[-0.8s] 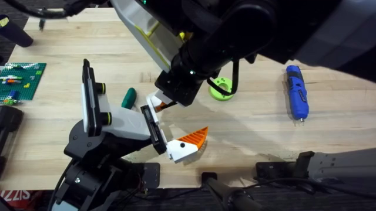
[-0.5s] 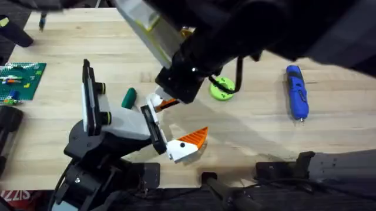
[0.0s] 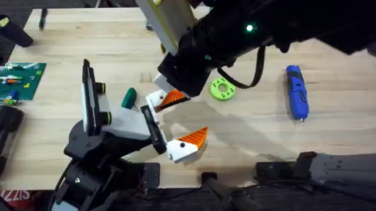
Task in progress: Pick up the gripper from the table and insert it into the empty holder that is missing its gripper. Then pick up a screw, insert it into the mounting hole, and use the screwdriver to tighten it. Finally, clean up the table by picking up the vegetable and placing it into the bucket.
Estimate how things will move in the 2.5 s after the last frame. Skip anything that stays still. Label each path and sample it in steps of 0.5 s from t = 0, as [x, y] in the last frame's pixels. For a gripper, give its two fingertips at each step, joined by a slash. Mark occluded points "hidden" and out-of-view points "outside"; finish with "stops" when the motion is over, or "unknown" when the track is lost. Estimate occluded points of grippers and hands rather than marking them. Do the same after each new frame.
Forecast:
right gripper: [174, 88]/[169, 86] [168, 94]/[163, 91] [167, 97]/[162, 94] [165, 99]/[160, 96] stops

